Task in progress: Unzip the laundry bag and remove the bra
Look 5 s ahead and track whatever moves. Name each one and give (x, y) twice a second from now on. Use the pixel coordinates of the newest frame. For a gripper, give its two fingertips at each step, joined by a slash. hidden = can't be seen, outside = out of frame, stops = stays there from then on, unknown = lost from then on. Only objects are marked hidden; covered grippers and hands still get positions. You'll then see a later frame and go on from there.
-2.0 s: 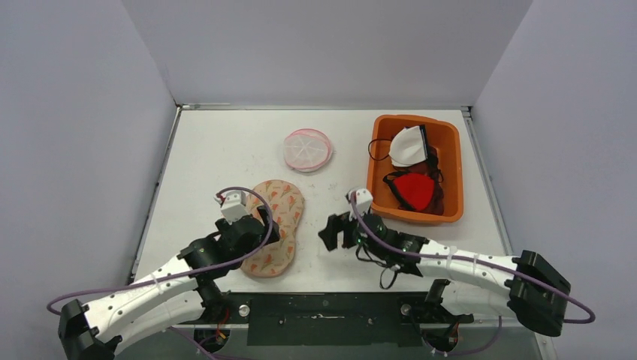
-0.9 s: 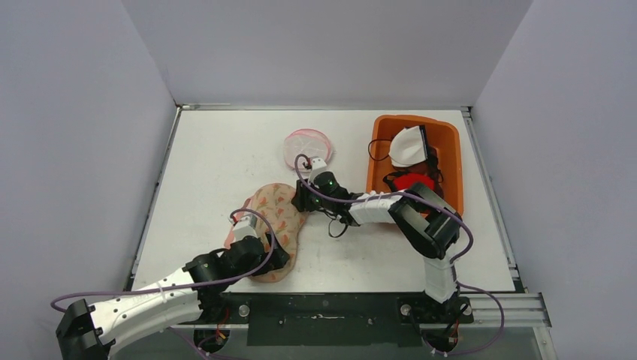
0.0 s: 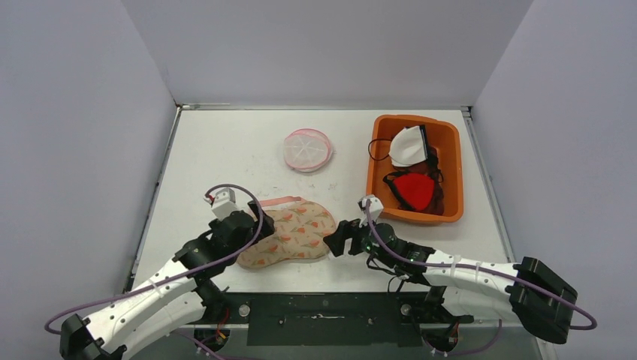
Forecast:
peach patterned laundry bag: (286, 233) (287, 233) (285, 233) (287, 227) (291, 216) (296, 207) (298, 206) (294, 209) (294, 209) (277, 210) (274, 206)
robot's left gripper: (245, 231)/(272, 219) (260, 246)/(285, 239) (268, 244)/(292, 240) (266, 241)/(290, 237) (265, 231)/(278, 214) (284, 246)/(291, 224) (291, 231)/(291, 211) (290, 225)/(290, 207) (288, 218)/(287, 216) (268, 216)/(269, 214) (249, 193)/(251, 191)
robot's right gripper: (325, 238)/(346, 230) (318, 229)/(338, 225) (316, 235)/(327, 232) (318, 235)/(319, 235) (321, 213)/(322, 214) (326, 211)/(326, 213) (323, 211)/(323, 213) (317, 216)/(317, 218) (316, 218)/(316, 219) (298, 230)/(319, 219) (327, 227)/(355, 217)

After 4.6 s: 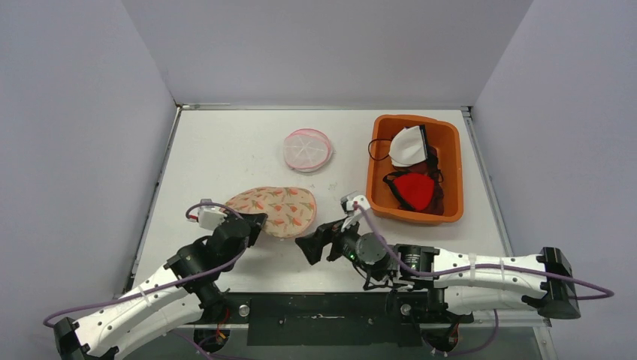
peach patterned laundry bag: (273, 211) (274, 205) (275, 198) (276, 194) (278, 195) (279, 193) (279, 192) (280, 190) (280, 191) (279, 195) (277, 204)
robot's left gripper: (263, 216)/(264, 214) (254, 189)/(257, 187) (255, 194)/(257, 193) (265, 195)/(266, 194) (264, 195)/(265, 194) (264, 194)/(266, 192) (264, 193)/(266, 191) (264, 193)/(266, 191) (264, 194)/(266, 192) (265, 196)/(267, 194) (271, 204)/(273, 203)
robot's right gripper: (297, 237)/(323, 224) (326, 227)/(353, 217) (316, 235)/(339, 221) (296, 244)/(313, 226) (286, 236)/(300, 223) (281, 226)/(293, 217) (284, 217)/(293, 212) (283, 214)/(289, 210) (285, 213)/(286, 212) (289, 216)/(291, 215) (300, 226)/(302, 225)

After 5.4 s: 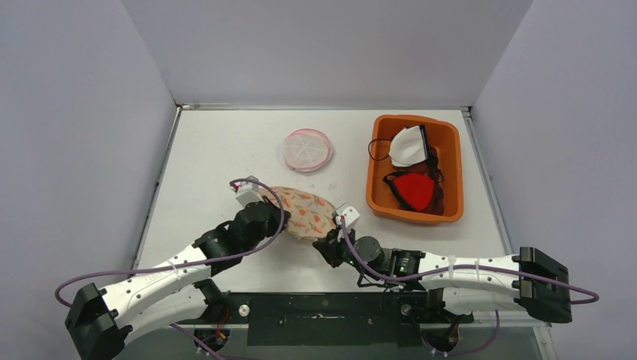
peach patterned laundry bag: (297, 213) (306, 214) (297, 213) (293, 212) (293, 213) (293, 214) (311, 219) (333, 215) (328, 217) stops
robot's left gripper: (286, 213)/(288, 212) (294, 218)/(314, 218) (280, 248)/(298, 240) (285, 259)/(299, 248) (293, 250)/(294, 250) (291, 249)/(292, 248) (294, 254)/(295, 253) (303, 235)/(309, 234) (271, 247)/(293, 238) (278, 257)/(292, 245) (286, 248)/(288, 246)
robot's right gripper: (314, 242)/(316, 240) (326, 255)/(328, 254) (314, 258)/(316, 256) (299, 260)/(301, 259) (299, 262)/(301, 260) (316, 256)/(318, 254) (326, 264)/(328, 262) (326, 265)/(328, 263) (301, 263)/(303, 261) (293, 266)/(294, 264) (293, 265)/(294, 263)

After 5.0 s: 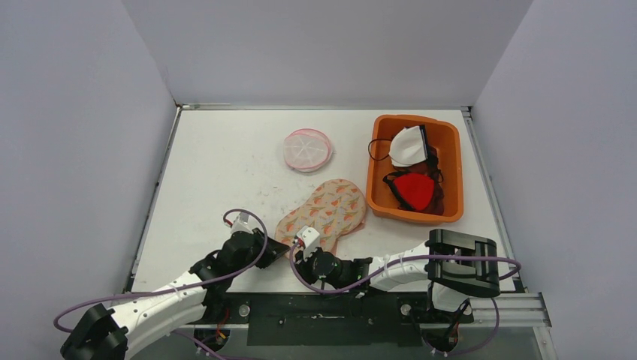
peach patterned laundry bag: (323, 217) (321, 216) (320, 216) (318, 218) (315, 219) (313, 220) (312, 222) (316, 227) stops
robot's left gripper: (286, 248)/(288, 246) (284, 248)/(285, 247) (282, 240)/(283, 239) (273, 232)/(293, 223) (268, 250)/(283, 237) (276, 247)/(277, 246) (274, 243)/(275, 242) (272, 239)/(273, 238) (258, 232)/(278, 218) (273, 254)/(292, 239) (285, 248)/(295, 239)
robot's right gripper: (293, 265)/(294, 263) (302, 257)/(303, 255) (312, 257)/(314, 256) (303, 259)/(305, 257) (286, 257)/(288, 256) (283, 259)/(285, 257) (296, 254)/(298, 252) (309, 254)/(311, 253) (309, 256)/(311, 254) (301, 258)/(303, 256) (301, 258)/(303, 256)

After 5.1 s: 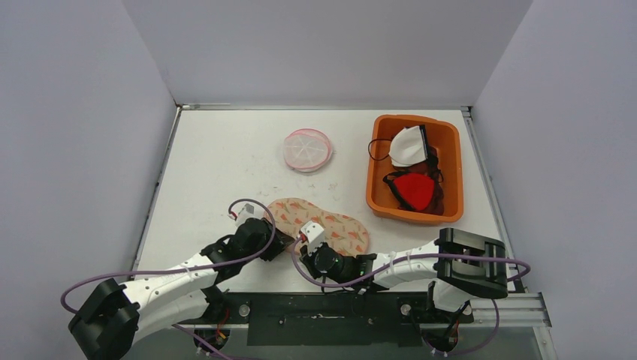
peach patterned laundry bag: (317, 229) (315, 230) (303, 226) (299, 223) (300, 221) (293, 218) (290, 219) (289, 218) (294, 217) (305, 215) (300, 211)
robot's left gripper: (287, 244)/(292, 239) (287, 238)/(288, 237) (273, 236)/(274, 234) (271, 229)/(274, 227) (266, 237)/(286, 223) (278, 257)/(299, 244) (282, 248)/(288, 243) (282, 240)/(283, 239) (283, 239)/(284, 238) (273, 226)/(294, 216) (264, 254)/(284, 241)
robot's right gripper: (301, 258)/(303, 256) (305, 256)/(306, 254) (318, 257)/(320, 255) (322, 257)/(324, 256) (319, 260)/(321, 259) (294, 260)/(296, 258) (292, 264)/(293, 262) (308, 261)/(310, 260) (322, 259)/(324, 257) (316, 266)/(317, 264) (288, 259)/(289, 257)

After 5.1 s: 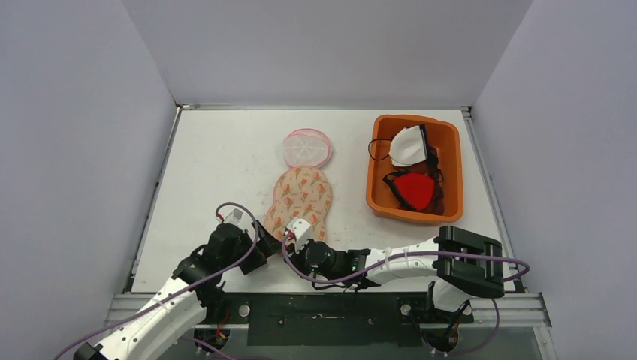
robot's left gripper: (266, 259)/(285, 246) (277, 249)/(284, 243) (282, 243)/(283, 242) (285, 240)/(287, 239) (278, 244)/(296, 232) (275, 252)/(291, 242) (279, 242)/(281, 242) (281, 240)/(282, 240) (282, 242)/(283, 241) (281, 244)/(282, 243) (288, 251)/(289, 250)
robot's right gripper: (285, 259)/(287, 257) (283, 262)/(285, 260) (296, 261)/(297, 259) (318, 260)/(320, 258) (308, 258)/(310, 257) (296, 259)/(297, 257) (299, 256)/(301, 254) (322, 244)/(324, 243) (317, 246)/(337, 234) (321, 233)/(345, 227) (305, 225)/(327, 219)

